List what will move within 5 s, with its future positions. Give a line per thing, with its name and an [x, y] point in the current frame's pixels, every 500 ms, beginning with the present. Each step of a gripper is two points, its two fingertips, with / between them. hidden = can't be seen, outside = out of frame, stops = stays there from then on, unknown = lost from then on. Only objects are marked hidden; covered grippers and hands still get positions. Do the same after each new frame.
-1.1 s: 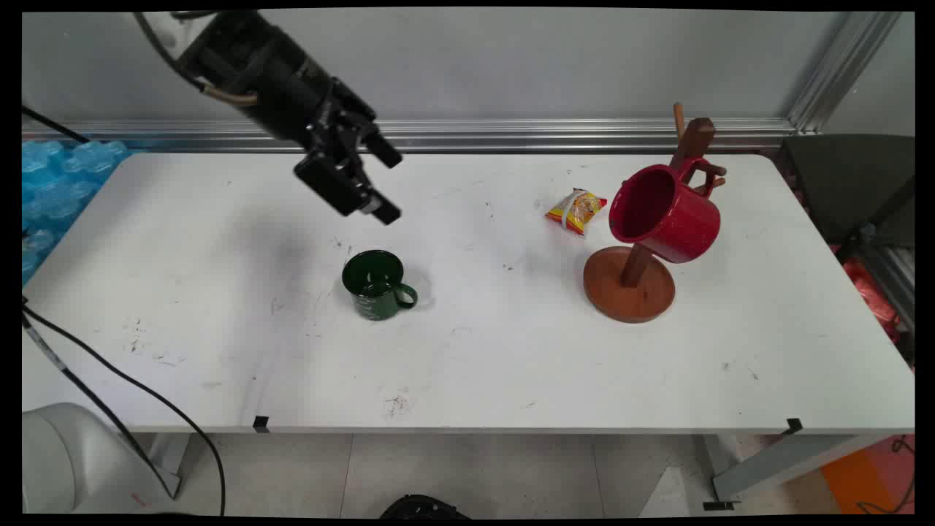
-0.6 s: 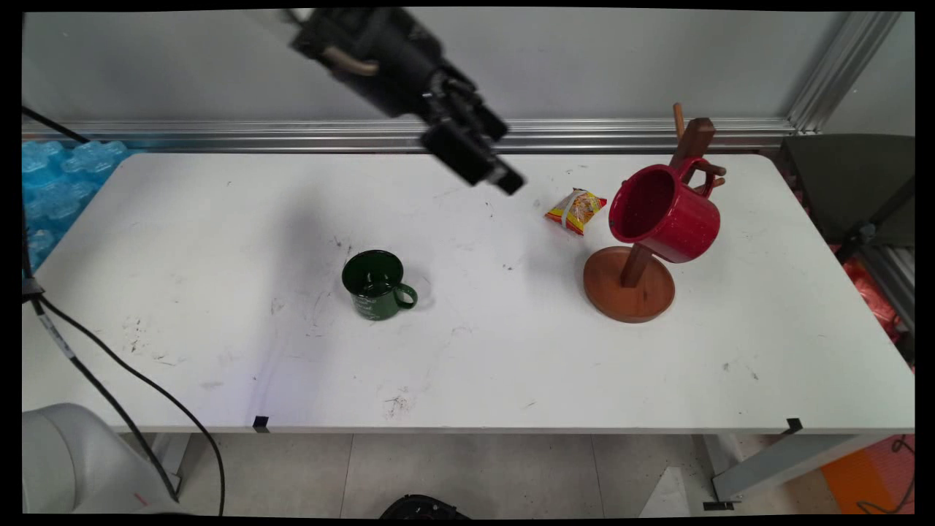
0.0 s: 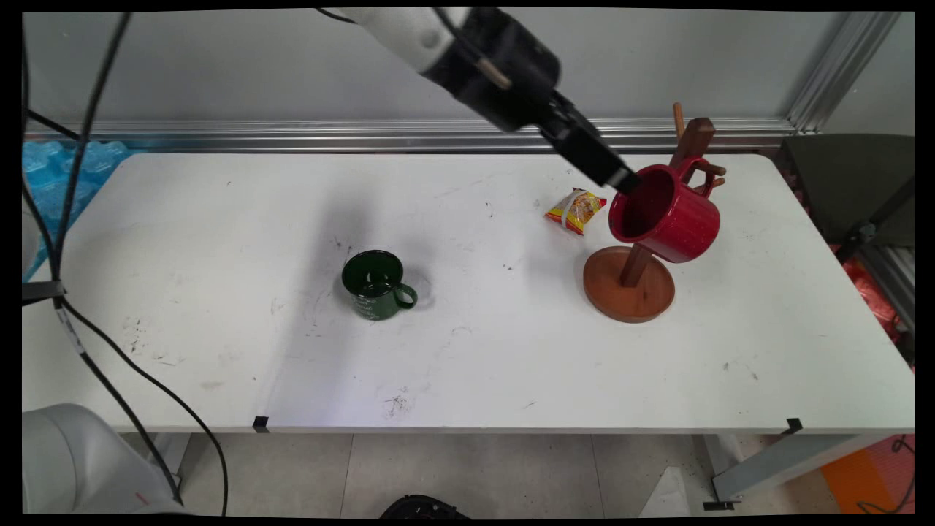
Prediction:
red mug: [666, 212] [666, 212] [666, 212] [666, 212] [665, 211] [668, 209] [674, 207] [686, 210] [660, 215] [569, 191] [482, 157]
robot gripper: [633, 187]/[609, 161] [676, 215]/[645, 194] [706, 237]/[669, 218] [704, 242]/[677, 228] [695, 237]/[681, 229] [696, 235]/[683, 227] [703, 233]/[690, 226] [717, 237]/[703, 230] [687, 245]/[674, 236] [587, 221]/[579, 211] [494, 185]/[490, 176]

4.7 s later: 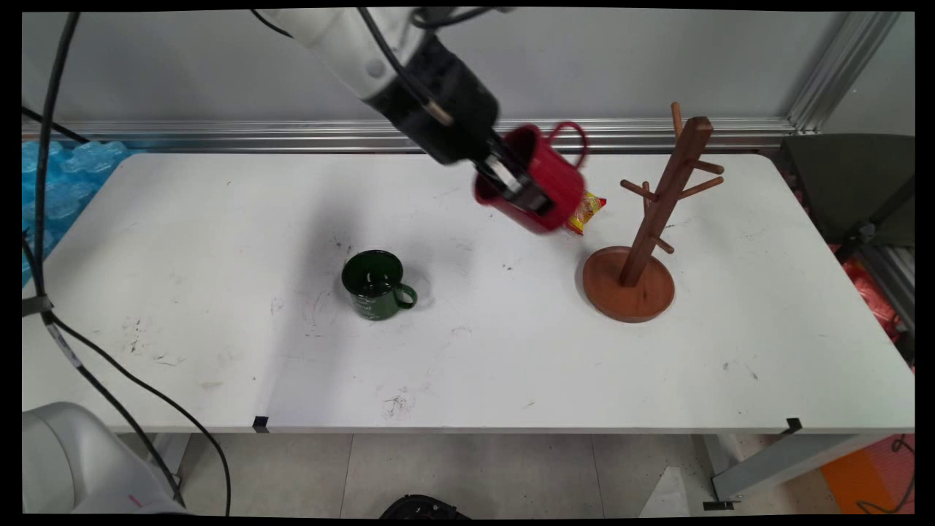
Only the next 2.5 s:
red mug: [533, 180] [459, 148] [423, 152] [402, 171] [393, 201] [390, 221]
robot gripper: [548, 209]/[542, 199] [469, 176]/[466, 167] [428, 180]/[427, 171] [404, 198]/[403, 189] [395, 225]/[393, 216] [394, 242]/[393, 233]

